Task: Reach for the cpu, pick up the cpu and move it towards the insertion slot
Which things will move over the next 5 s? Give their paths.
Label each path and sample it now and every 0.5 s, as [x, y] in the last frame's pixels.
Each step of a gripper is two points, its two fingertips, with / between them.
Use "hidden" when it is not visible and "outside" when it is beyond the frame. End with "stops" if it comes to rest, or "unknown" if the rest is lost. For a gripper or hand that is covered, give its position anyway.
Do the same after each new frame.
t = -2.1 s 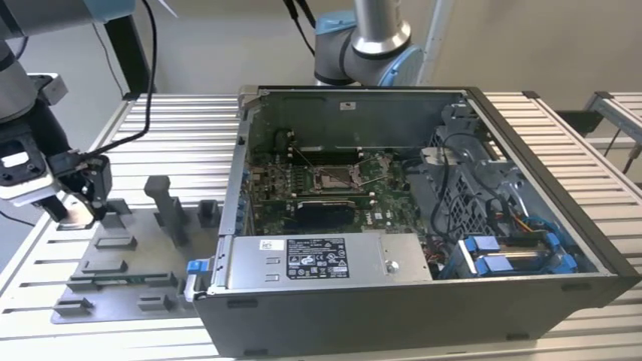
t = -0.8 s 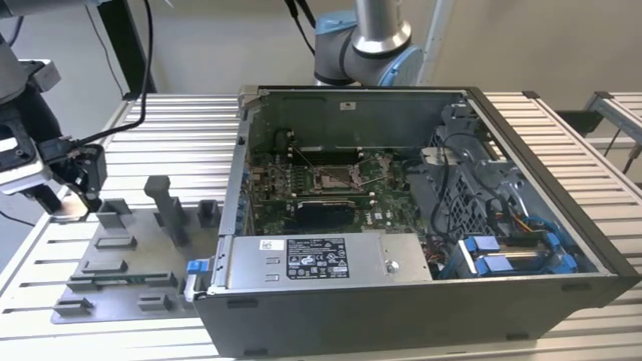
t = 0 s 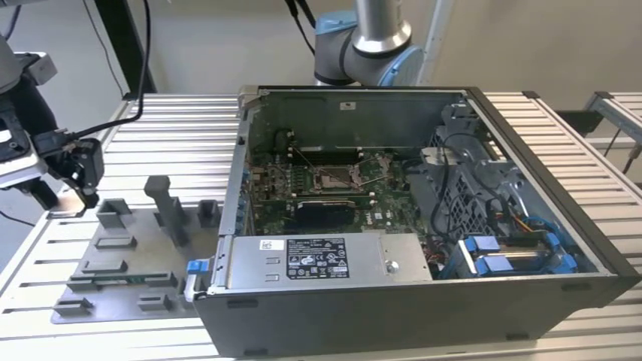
square metallic CPU: [68, 203] [66, 199] [63, 195] [61, 192] [58, 189] [55, 186] [53, 183] [50, 179] [47, 176] [44, 172] [40, 168]
gripper: [81, 204]/[81, 204] [78, 200]/[78, 200] [76, 197]/[76, 197] [74, 194]/[74, 194] [72, 191]/[72, 191] [70, 188]/[70, 188] [67, 184]/[67, 184] [65, 181]/[65, 181] [62, 176]/[62, 176] [59, 172]/[59, 172] [56, 168]/[56, 168]

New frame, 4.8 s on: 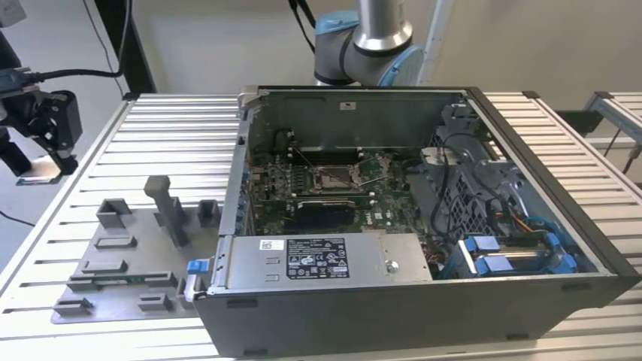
square metallic CPU: [41, 169] [39, 166] [36, 163] [34, 160] [32, 156] [29, 154] [28, 151] [26, 149] [24, 147] [30, 146] [38, 145]
gripper: [57, 170]/[57, 170] [54, 166]/[54, 166] [52, 163]/[52, 163] [50, 161]/[50, 161] [48, 158]/[48, 158] [44, 152]/[44, 152] [41, 147]/[41, 147] [41, 147]/[41, 147] [41, 147]/[41, 147] [47, 146]/[47, 146] [55, 146]/[55, 146]

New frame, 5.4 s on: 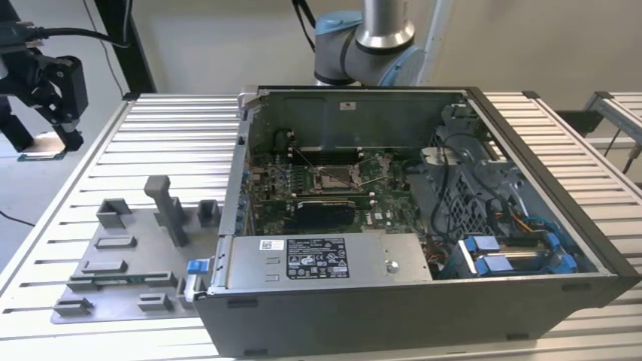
square metallic CPU: [45, 145] [56, 145] [69, 144] [82, 144] [94, 143] [105, 143] [116, 142] [126, 142] [137, 142] [147, 141] [157, 141]
gripper: [61, 146]/[61, 146] [72, 146]/[72, 146] [84, 146]/[84, 146] [96, 145]/[96, 145] [109, 145]/[109, 145] [120, 145]/[120, 145] [130, 144]/[130, 144] [140, 144]/[140, 144] [150, 144]/[150, 144] [160, 144]/[160, 144] [169, 144]/[169, 144]

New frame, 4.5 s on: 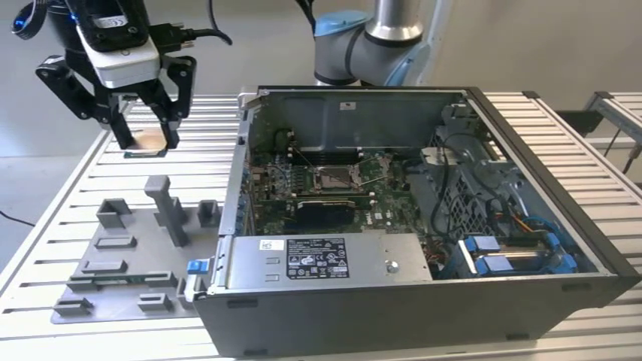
square metallic CPU: [147, 141] [157, 141] [166, 141] [174, 141] [181, 141] [188, 141] [195, 141] [203, 141] [211, 140] [223, 140] [231, 140]
gripper: [160, 144]/[160, 144] [169, 144]/[169, 144] [178, 143]/[178, 143] [186, 143]/[186, 143] [192, 143]/[192, 143] [199, 143]/[199, 143] [206, 143]/[206, 143] [214, 142]/[214, 142] [223, 142]/[223, 142] [233, 142]/[233, 142] [240, 142]/[240, 142]

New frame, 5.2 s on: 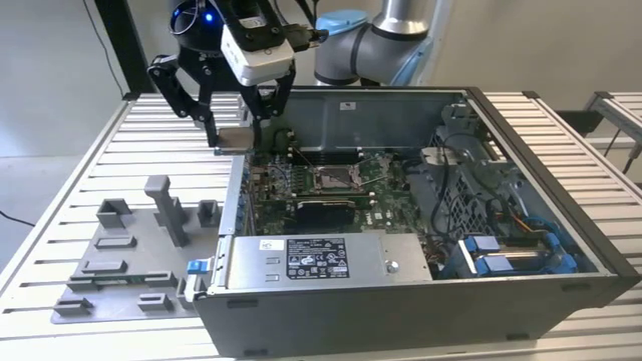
square metallic CPU: [235, 139] [244, 139] [253, 139] [263, 139] [274, 138] [283, 138] [291, 138] [299, 138] [307, 138] [314, 138] [321, 138]
gripper: [244, 142]/[244, 142] [254, 142]/[254, 142] [262, 141]/[262, 141] [271, 141]/[271, 141] [281, 141]/[281, 141] [290, 141]/[290, 141] [299, 140]/[299, 140] [307, 140]/[307, 140] [314, 140]/[314, 140] [321, 140]/[321, 140] [327, 140]/[327, 140]

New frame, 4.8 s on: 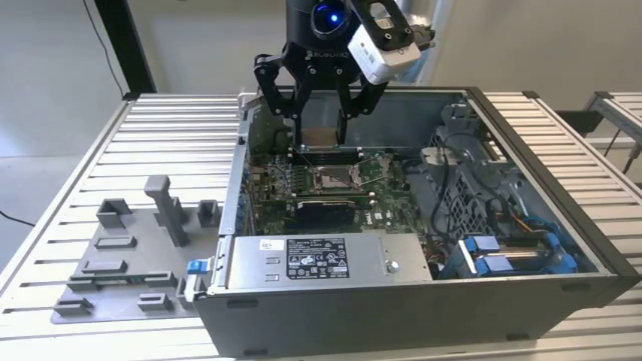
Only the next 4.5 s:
square metallic CPU: [319, 138] [325, 138] [330, 138] [336, 137] [342, 137] [345, 136] [347, 136] [347, 134] [347, 130] [346, 125]
gripper: [325, 140]/[325, 140] [330, 140]/[330, 140] [335, 140]/[335, 140] [340, 139]/[340, 139] [345, 139]/[345, 139] [350, 139]/[350, 139] [351, 139]/[351, 139] [351, 137]/[351, 137] [351, 133]/[351, 133] [350, 128]/[350, 128]

